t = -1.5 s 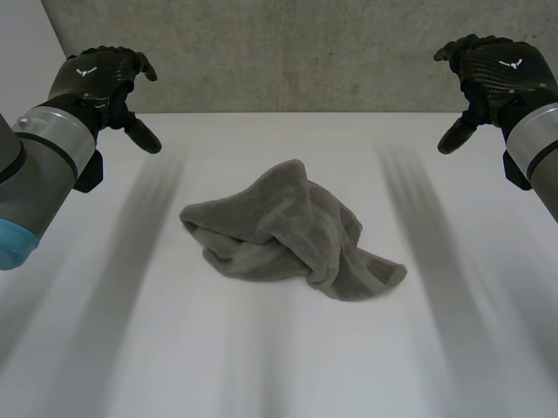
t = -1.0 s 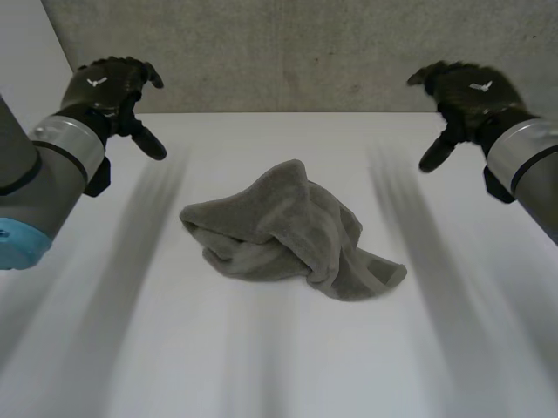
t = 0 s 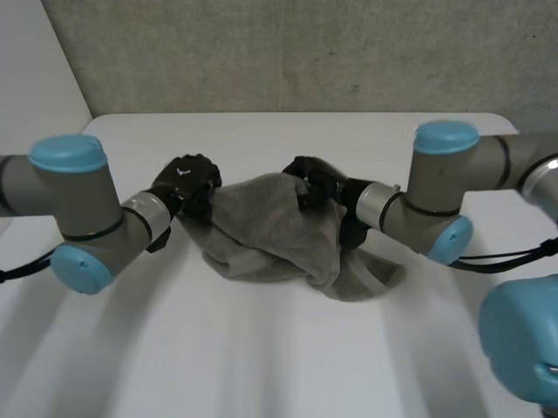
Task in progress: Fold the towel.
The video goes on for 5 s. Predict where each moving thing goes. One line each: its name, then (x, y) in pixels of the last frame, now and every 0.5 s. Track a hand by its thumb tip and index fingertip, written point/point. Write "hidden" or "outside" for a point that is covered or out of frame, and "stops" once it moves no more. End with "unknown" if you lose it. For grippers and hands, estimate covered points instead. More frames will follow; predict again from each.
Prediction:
gray towel: (289, 236) (292, 242) (295, 247) (298, 248) (300, 245) (294, 253) (296, 253) (296, 253) (299, 215) (310, 91) (294, 208)
left robot hand: (208, 214)/(217, 186) (213, 248)/(223, 220) (218, 281)/(230, 253) (222, 301)/(234, 272) (223, 300)/(235, 270) (222, 300)/(235, 271) (225, 300)/(237, 272) (224, 299)/(237, 271) (221, 294)/(235, 268) outside (224, 252)/(243, 213)
right robot hand: (302, 202)/(287, 175) (336, 228)/(307, 185) (369, 254)/(328, 196) (384, 255)/(335, 191) (375, 232)/(332, 177) (386, 250)/(364, 224) (406, 258)/(370, 209) (381, 237)/(349, 196) (375, 226)/(364, 219) outside (399, 221)/(387, 208)

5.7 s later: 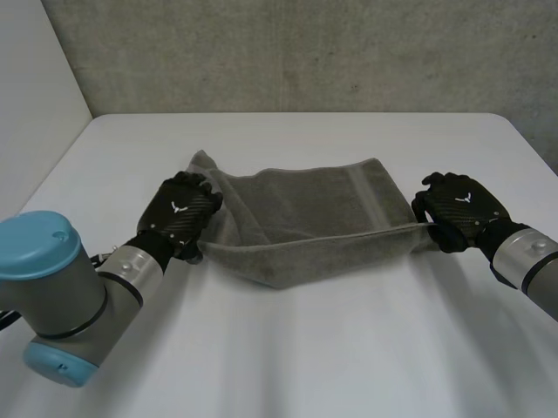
gray towel: (310, 223) (310, 223) (320, 223) (319, 223) (310, 219) (301, 201) (299, 105) (297, 176) (317, 224) (314, 244) (314, 229)
left robot hand: (198, 258)/(217, 206) (189, 234)/(209, 188) (194, 244)/(216, 206) (189, 235)/(209, 204) (149, 200)/(159, 187) (103, 171)/(116, 160) (134, 60)/(146, 54) (134, 192)/(143, 179) (93, 211)/(104, 195) (143, 202)/(156, 186) (159, 188)/(169, 173)
right robot hand: (431, 230)/(422, 220) (428, 235)/(418, 225) (445, 229)/(435, 218) (450, 233)/(439, 223) (465, 221)/(455, 212) (477, 200)/(460, 187) outside (438, 176)/(428, 164) (507, 194)/(494, 181) (459, 226)/(441, 208) (452, 203)/(436, 183)

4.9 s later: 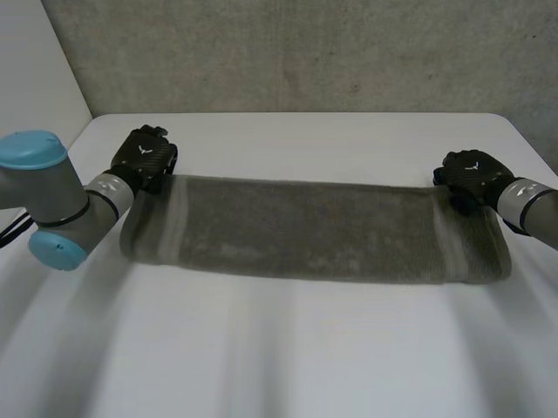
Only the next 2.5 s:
gray towel: (314, 229) (315, 231) (315, 233) (316, 233) (332, 234) (384, 244)
left robot hand: (159, 188)/(169, 173) (160, 188)/(171, 171) (148, 206)/(161, 149) (160, 238)/(170, 172) (158, 240)/(167, 174) (151, 239)/(160, 173)
right robot hand: (452, 202)/(437, 182) (452, 206)/(435, 186) (470, 215)/(444, 158) (469, 267)/(449, 226) (493, 244)/(484, 225) (556, 199)/(548, 180)

